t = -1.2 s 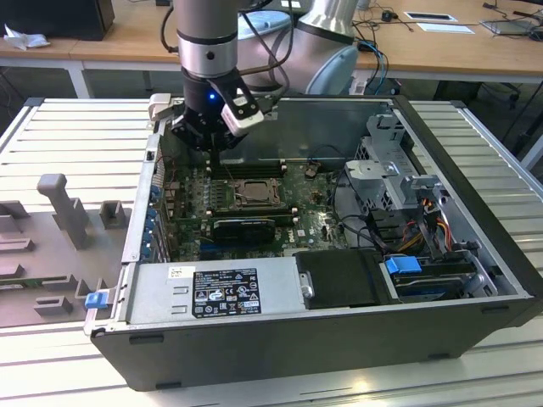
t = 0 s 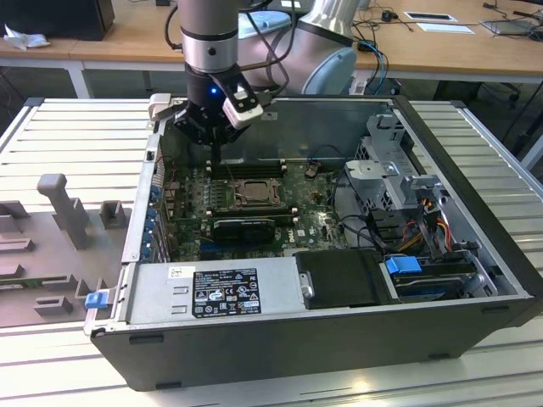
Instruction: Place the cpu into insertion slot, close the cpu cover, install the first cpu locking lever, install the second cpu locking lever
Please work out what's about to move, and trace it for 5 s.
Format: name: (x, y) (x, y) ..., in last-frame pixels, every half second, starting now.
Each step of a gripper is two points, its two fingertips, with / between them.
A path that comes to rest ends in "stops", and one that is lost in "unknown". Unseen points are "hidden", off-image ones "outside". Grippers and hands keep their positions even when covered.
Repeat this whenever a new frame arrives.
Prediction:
first metal CPU locking lever: (229, 170) (234, 171) (240, 171) (245, 172) (250, 172) (252, 172) (252, 172) (252, 172) (252, 174) stops
gripper: (217, 161)/(217, 161) (223, 161)/(222, 161) (236, 161)/(235, 161) (244, 162)/(243, 162) (245, 161)/(244, 161) (246, 164)/(246, 164) (250, 167)/(249, 167) (252, 168)/(252, 168) (257, 170)/(257, 171) (260, 172)/(259, 172) (263, 174)/(262, 174)

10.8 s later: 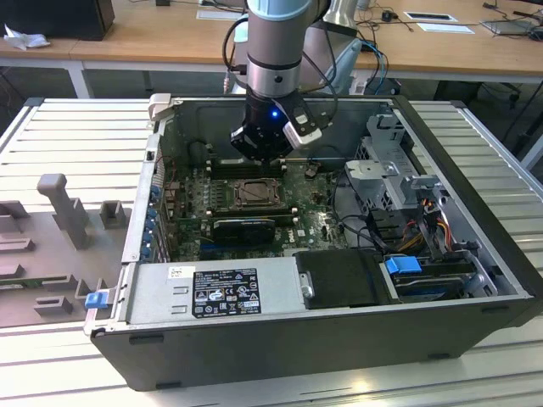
gripper: (265, 174)/(264, 174) (265, 177)/(265, 177) (265, 175)/(265, 175) (266, 169)/(265, 169) (266, 171)/(266, 171) (267, 178)/(267, 178) (267, 182)/(267, 182) (268, 180)/(267, 180) (267, 182)/(267, 182) (267, 189)/(267, 189) (266, 193)/(266, 193)

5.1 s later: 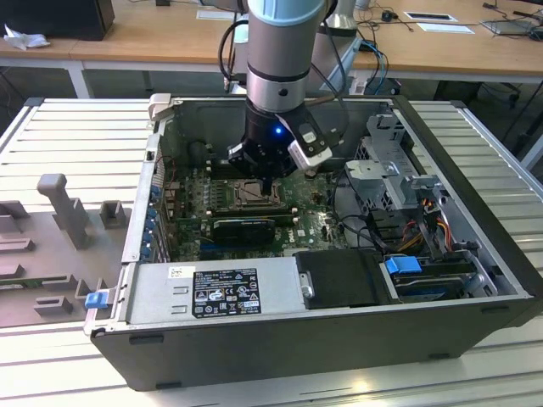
gripper: (266, 194)/(265, 194) (264, 192)/(264, 193) (262, 195)/(261, 195) (254, 197)/(253, 197) (252, 197)/(251, 197) (252, 198)/(251, 198) (249, 199)/(249, 199) (245, 201)/(245, 201) (243, 205)/(243, 205) (241, 207)/(240, 207) (237, 208)/(237, 208)

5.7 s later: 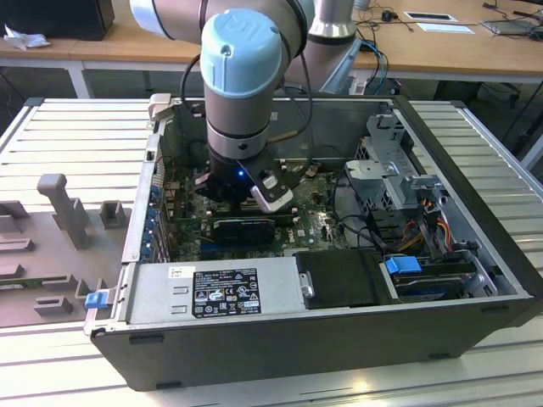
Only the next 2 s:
gripper: (235, 209)/(235, 209) (234, 207)/(233, 207) (233, 205)/(233, 205) (233, 199)/(233, 199) (233, 193)/(233, 193)

